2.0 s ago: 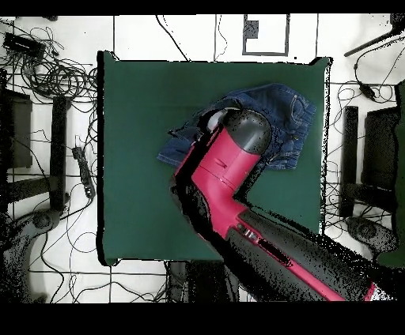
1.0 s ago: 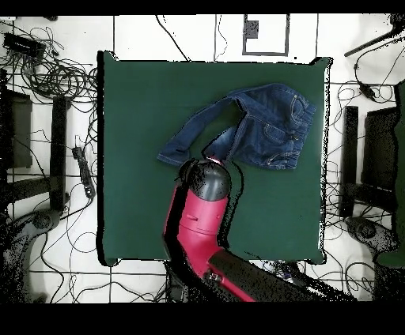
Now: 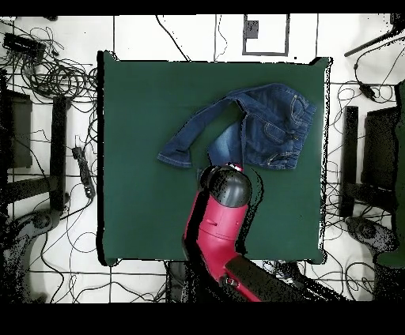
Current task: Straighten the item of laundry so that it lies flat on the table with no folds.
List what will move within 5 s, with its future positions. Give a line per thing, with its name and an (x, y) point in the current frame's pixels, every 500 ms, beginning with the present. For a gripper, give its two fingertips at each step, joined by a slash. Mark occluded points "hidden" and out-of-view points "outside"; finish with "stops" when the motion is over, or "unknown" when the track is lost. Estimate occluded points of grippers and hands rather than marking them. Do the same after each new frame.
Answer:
gripper: (237, 177)/(232, 190) (235, 184)/(227, 195) (220, 163)/(212, 175) (193, 140)/(186, 154) (177, 133)/(171, 147) (187, 138)/(181, 150) (193, 143)/(187, 155) (180, 145)/(176, 157) (176, 141)/(171, 153) (184, 140)/(180, 152) (183, 141)/(179, 152)

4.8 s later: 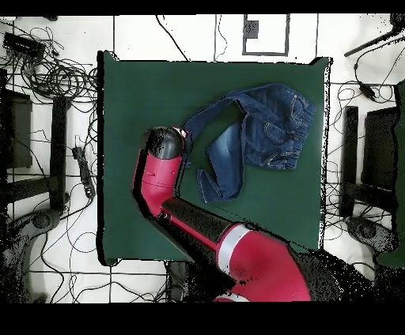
blue denim jeans: (247, 134) (247, 134) (247, 134) (247, 133) (247, 133) (247, 133) (247, 132) (246, 130) (246, 127) (245, 125) (245, 122)
gripper: (185, 141)/(181, 152) (180, 140)/(176, 152) (175, 138)/(170, 149) (177, 134)/(173, 145) (176, 132)/(173, 143) (175, 136)/(175, 136) (175, 136)/(175, 136) (175, 129)/(175, 129) (176, 119)/(176, 119) (172, 106)/(172, 106) (170, 94)/(170, 94)

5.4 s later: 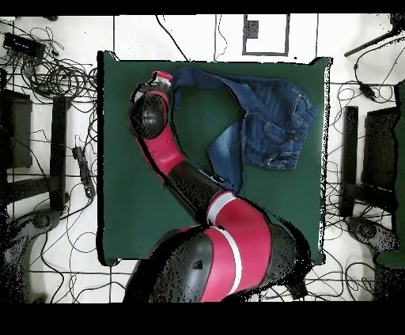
blue denim jeans: (244, 120) (244, 118) (244, 116) (243, 114) (242, 112) stops
gripper: (168, 79)/(168, 79) (169, 70)/(169, 70) (169, 62)/(169, 62) (165, 57)/(165, 57) (162, 54)/(162, 54) (159, 55)/(159, 55) (161, 53)/(161, 53) (172, 45)/(163, 55) (169, 43)/(160, 53) (175, 69)/(164, 76) (177, 79)/(166, 85)

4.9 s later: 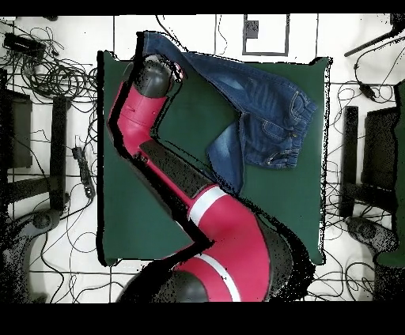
gripper: (178, 78)/(167, 84) (177, 84)/(165, 91) (181, 95)/(169, 102) (185, 102)/(174, 110) (185, 114)/(174, 122) (190, 128)/(180, 136) (203, 136)/(193, 144) (207, 147)/(197, 155) (208, 157)/(198, 166) (213, 164)/(204, 174) (213, 168)/(204, 177)

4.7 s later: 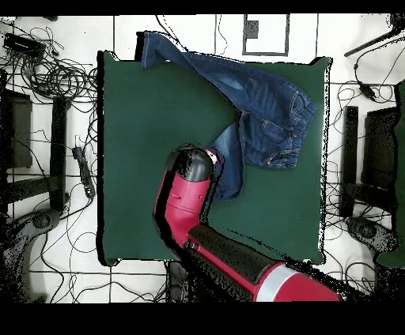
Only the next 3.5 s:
gripper: (215, 165)/(205, 174) (210, 171)/(201, 179) (207, 180)/(197, 188) (210, 186)/(200, 192) (206, 183)/(197, 191) (202, 190)/(194, 198) (213, 193)/(204, 201) (217, 192)/(209, 200)

